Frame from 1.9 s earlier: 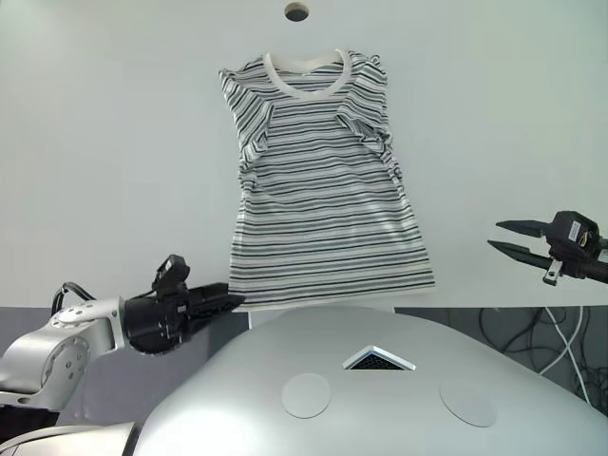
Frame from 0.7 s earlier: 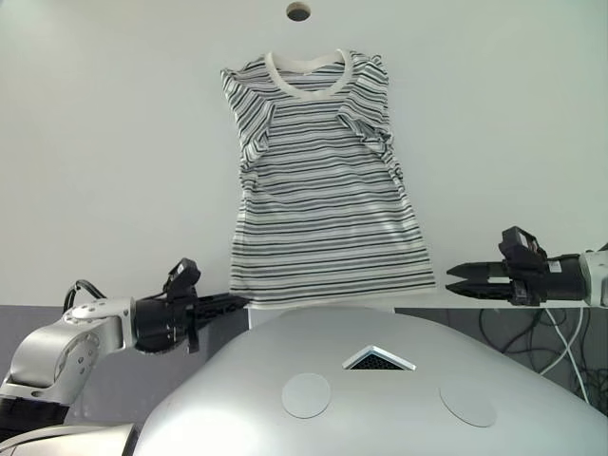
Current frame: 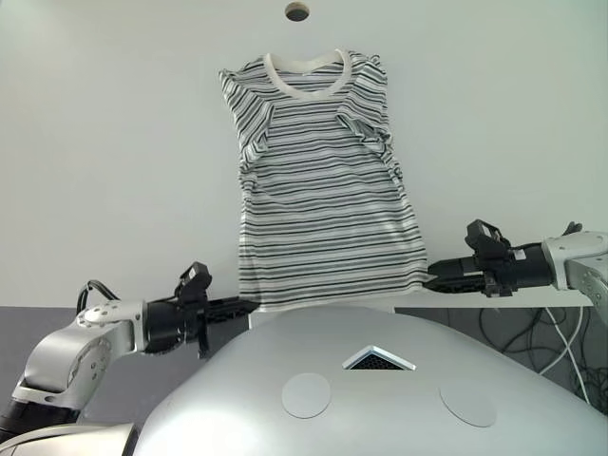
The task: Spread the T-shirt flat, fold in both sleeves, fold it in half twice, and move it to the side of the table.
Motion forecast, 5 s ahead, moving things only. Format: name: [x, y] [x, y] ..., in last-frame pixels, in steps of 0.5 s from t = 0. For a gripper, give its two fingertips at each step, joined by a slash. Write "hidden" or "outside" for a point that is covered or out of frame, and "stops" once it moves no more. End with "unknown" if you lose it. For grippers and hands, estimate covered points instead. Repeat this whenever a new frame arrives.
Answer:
striped T-shirt: [321, 188] [321, 188] [322, 190] [324, 196] [324, 199] [314, 154] [308, 141] [307, 136] [305, 133] [306, 127] [330, 122]
left gripper: [259, 303]/[259, 306] [260, 301]/[260, 304] [250, 293]/[250, 296] [229, 289]/[230, 293] [193, 257]/[195, 262] [196, 109]/[200, 113] [177, 55]/[193, 57] [151, 16]/[182, 16] [218, 47]/[237, 72] [239, 143]/[243, 161] [211, 123]/[216, 141]
right gripper: [426, 270]/[423, 284] [422, 275]/[421, 279] [427, 276]/[426, 280] [455, 267]/[453, 272] [499, 243]/[497, 249] [441, 115]/[439, 120] [418, 69]/[411, 77] [404, 35]/[392, 47] [363, 41]/[352, 63] [364, 97]/[361, 115] [391, 127]/[387, 144]

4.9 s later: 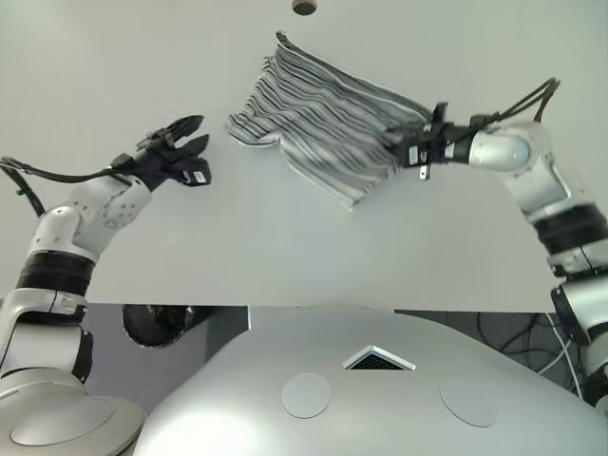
striped T-shirt: [330, 120] [329, 134] [329, 147] [329, 153] [329, 153] [329, 152] [320, 159] [303, 170] stops
left gripper: [203, 116]/[209, 135] [243, 150]/[245, 168] [282, 185]/[282, 201] [293, 225]/[289, 244] [303, 227]/[296, 252] [315, 218]/[309, 235] [298, 225]/[294, 235] [266, 235]/[263, 245] stops
right gripper: [386, 129]/[383, 145] [411, 119]/[405, 137] [436, 109]/[428, 129] [445, 111]/[435, 131] [440, 117]/[431, 136] [448, 120]/[438, 138] [437, 154]/[431, 171] [408, 207]/[409, 224] [388, 220]/[391, 234] [370, 222]/[374, 232] [352, 225]/[358, 231]

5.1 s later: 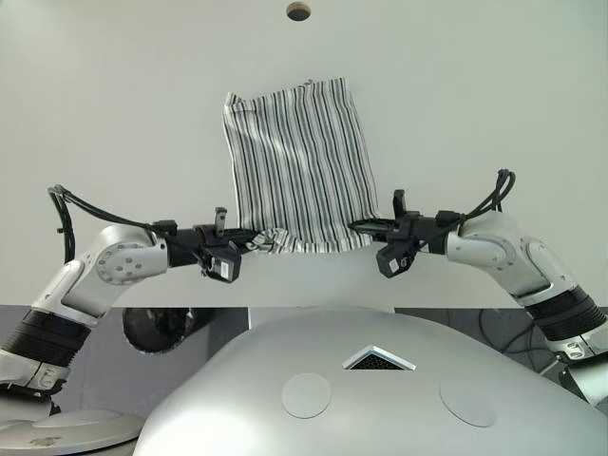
striped T-shirt: [300, 170] [322, 208] [323, 211] [321, 198] [307, 169] [303, 153] [327, 172] [336, 183] [327, 178] [319, 172] [325, 158]
left gripper: [263, 233]/[260, 243] [271, 253]/[266, 269] [269, 222]/[263, 239] [263, 174]/[265, 193] [254, 133]/[259, 143] [252, 127]/[258, 136] [274, 147]/[278, 156] [282, 150]/[284, 161] [267, 128]/[272, 141] [252, 123]/[264, 142] [257, 130]/[271, 152]
right gripper: [349, 225]/[354, 231] [397, 244]/[410, 259] [389, 224]/[401, 237] [382, 179]/[391, 192] [366, 133]/[368, 146] [375, 107]/[369, 127] [311, 196]/[313, 216] [314, 154]/[312, 174] [320, 149]/[316, 167] [325, 140]/[321, 158] [341, 127]/[335, 146]

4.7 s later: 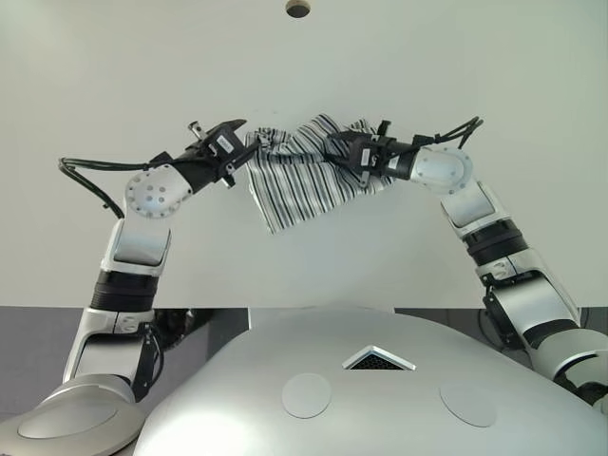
striped T-shirt: [316, 169] [330, 151] [344, 133] [359, 133] [361, 133] [362, 134] [360, 135] [431, 133] [521, 129] [591, 126] [590, 128]
left gripper: [246, 121]/[260, 142] [265, 136]/[277, 158] [284, 152]/[295, 174] [316, 196]/[321, 218] [329, 129]/[330, 152] [326, 136]/[325, 154] [297, 137]/[300, 157] [268, 113]/[279, 133] [242, 85]/[261, 104] [216, 61]/[242, 79] [192, 58]/[218, 69]
right gripper: [327, 136]/[323, 155] [350, 121]/[343, 140] [373, 106]/[363, 125] [396, 52]/[381, 71] [371, 66]/[359, 86] [373, 74]/[363, 92] [360, 50]/[348, 70] [431, 69]/[420, 86] [524, 101]/[515, 113] [585, 121]/[576, 128] [515, 92]/[501, 95]

